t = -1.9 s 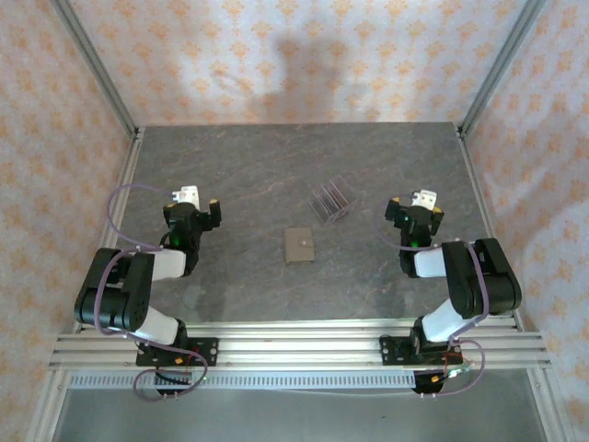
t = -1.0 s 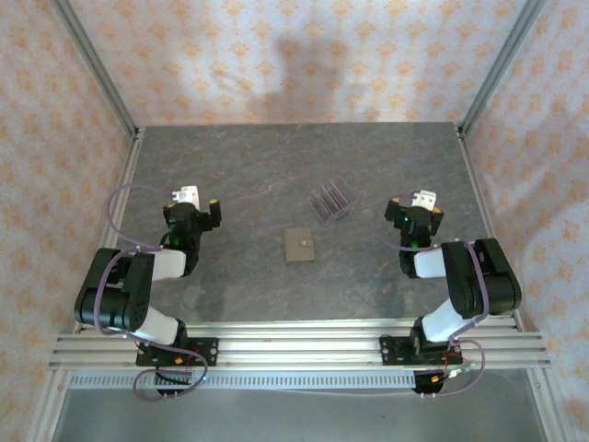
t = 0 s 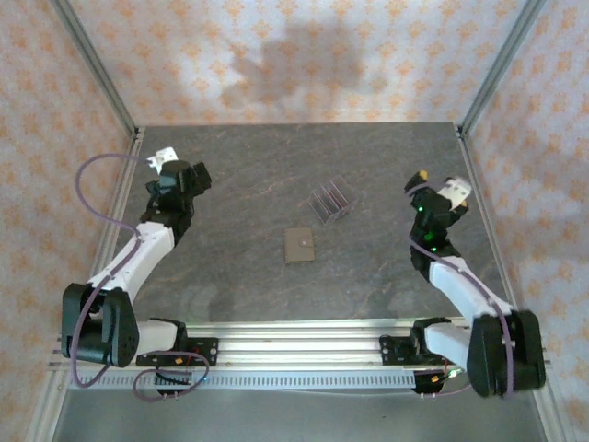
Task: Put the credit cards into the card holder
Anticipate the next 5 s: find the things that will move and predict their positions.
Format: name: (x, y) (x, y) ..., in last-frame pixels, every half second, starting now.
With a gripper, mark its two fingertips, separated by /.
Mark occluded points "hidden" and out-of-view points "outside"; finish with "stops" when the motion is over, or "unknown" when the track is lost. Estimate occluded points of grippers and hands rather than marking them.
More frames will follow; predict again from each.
robot's left gripper: (161, 180)/(194, 167) (215, 215)/(242, 206) (275, 228)/(281, 226) (286, 234)/(290, 232) (286, 234)/(290, 233) (287, 235)/(290, 234) stops
robot's right gripper: (426, 176)/(455, 196) (385, 183)/(415, 201) (315, 226)/(325, 227) (298, 236)/(309, 236) (299, 238)/(310, 237) (302, 240)/(307, 239) (305, 239)/(305, 239) (311, 242)/(311, 242) (329, 248)/(329, 248) (333, 236)/(341, 237) (300, 235)/(308, 237)

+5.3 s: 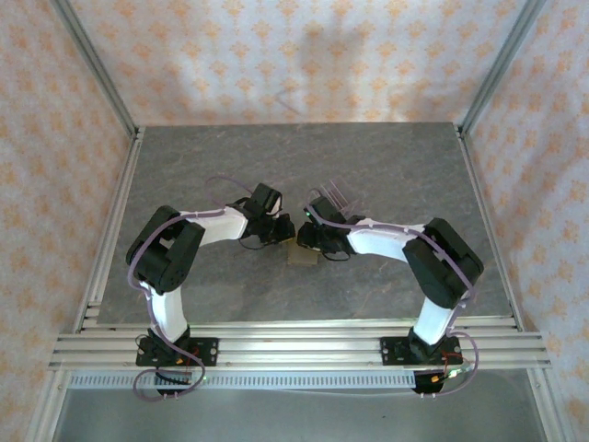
taupe snap card holder: (303, 247) (303, 247) (303, 247) (306, 247) (314, 249) (314, 249) (307, 248) (303, 249) stops
robot's left gripper: (291, 236)/(293, 235) (291, 236)/(293, 235) (291, 236)/(293, 235) (291, 236)/(293, 235) (290, 239)/(298, 236) (281, 244)/(285, 243) (288, 254)/(290, 253) stops
robot's right gripper: (303, 239)/(312, 241) (309, 240)/(322, 243) (309, 242)/(317, 244) (313, 240)/(317, 241) (320, 236)/(320, 236) (320, 234)/(320, 234) (304, 235)/(305, 235) (290, 236)/(303, 240) (288, 237)/(301, 245) (284, 231)/(293, 236) (280, 233)/(283, 235)

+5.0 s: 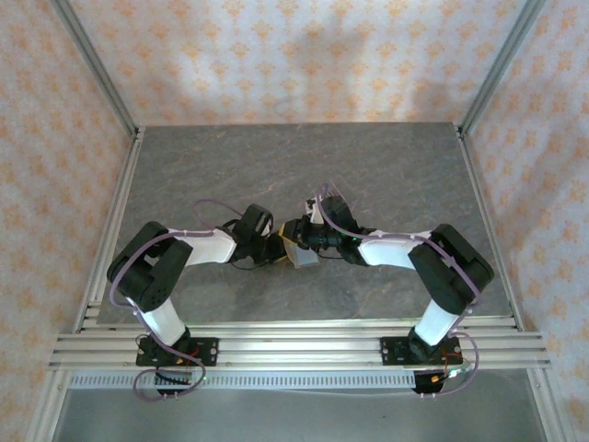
robot's left gripper: (286, 253)/(287, 253) (277, 253)/(279, 252) (248, 248)/(258, 243) (266, 241)/(268, 240) (269, 248)/(270, 247) (269, 248)/(270, 248) (271, 247)/(271, 247) (271, 248)/(272, 247) (276, 246)/(276, 245) stops
robot's right gripper: (280, 233)/(283, 235) (288, 242)/(290, 244) (281, 244)/(293, 247) (285, 246)/(294, 247) (288, 248)/(301, 247) (296, 239)/(308, 237) (298, 241)/(310, 238) (301, 239)/(302, 239) (293, 236)/(296, 236) (286, 240)/(296, 242) (284, 241)/(297, 244)

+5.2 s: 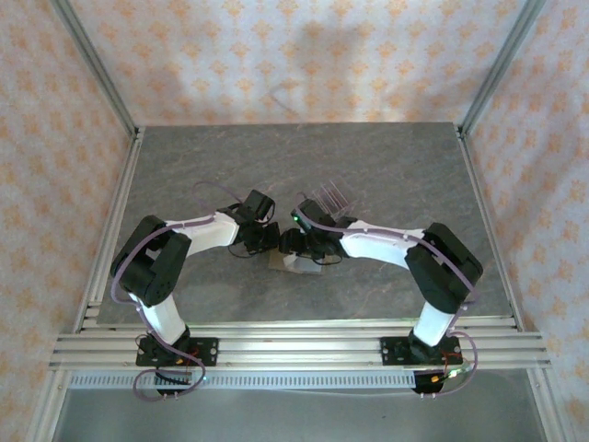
robot's right gripper: (283, 247)/(299, 250) (282, 249)/(299, 252) (286, 239)/(304, 242) (298, 243)/(316, 246) (299, 253)/(318, 256) (297, 255)/(315, 259) (298, 253)/(317, 256) (302, 245)/(316, 246) (303, 247)/(312, 247) (294, 240)/(297, 241) (283, 242)/(295, 244)

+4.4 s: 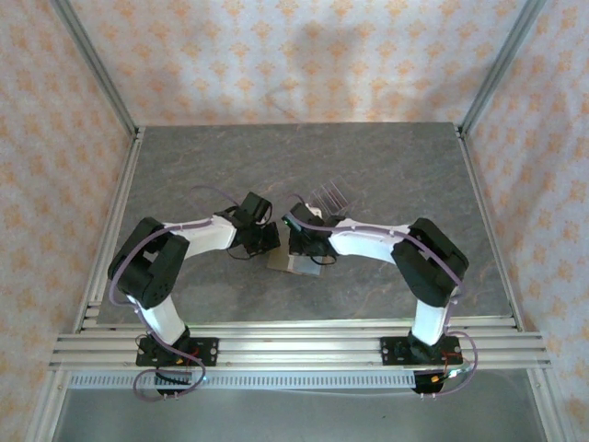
taupe snap card holder: (295, 256) (297, 258) (294, 259) (293, 260) (282, 260) (279, 261) (280, 261) (281, 260) (281, 260) stops
robot's left gripper: (277, 246)/(277, 246) (276, 249)/(277, 248) (269, 255)/(274, 252) (269, 255)/(275, 251) (258, 256)/(271, 248) (256, 261)/(274, 254) (255, 265)/(257, 265) (257, 269)/(257, 269) (257, 266)/(258, 266) (241, 265)/(254, 260) (250, 259)/(265, 255)
robot's right gripper: (300, 245)/(302, 245) (283, 241)/(294, 242) (279, 242)/(292, 245) (276, 239)/(289, 245) (271, 234)/(284, 242) (265, 231)/(278, 239) (263, 231)/(276, 239) (253, 237)/(265, 245) (245, 229)/(261, 236) (273, 240)/(278, 241) (289, 252)/(293, 253)

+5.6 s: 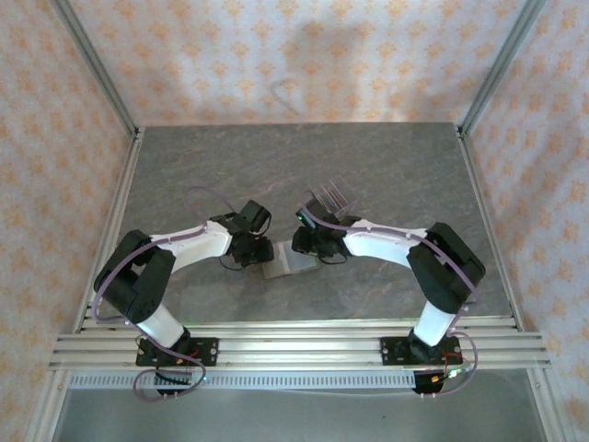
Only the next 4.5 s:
dark red credit card: (320, 206) (320, 206) (320, 206) (320, 206) (320, 206) (321, 207) (319, 204) (308, 204) (298, 225) (293, 247)
robot's right gripper: (298, 244)/(309, 246) (321, 194)/(325, 194) (320, 192)/(322, 191) (317, 196)/(320, 195) (315, 197)/(320, 196) (316, 201)/(319, 200) (319, 198)/(319, 198) (314, 190)/(314, 190) (301, 231)/(301, 231) (289, 235)/(289, 235)

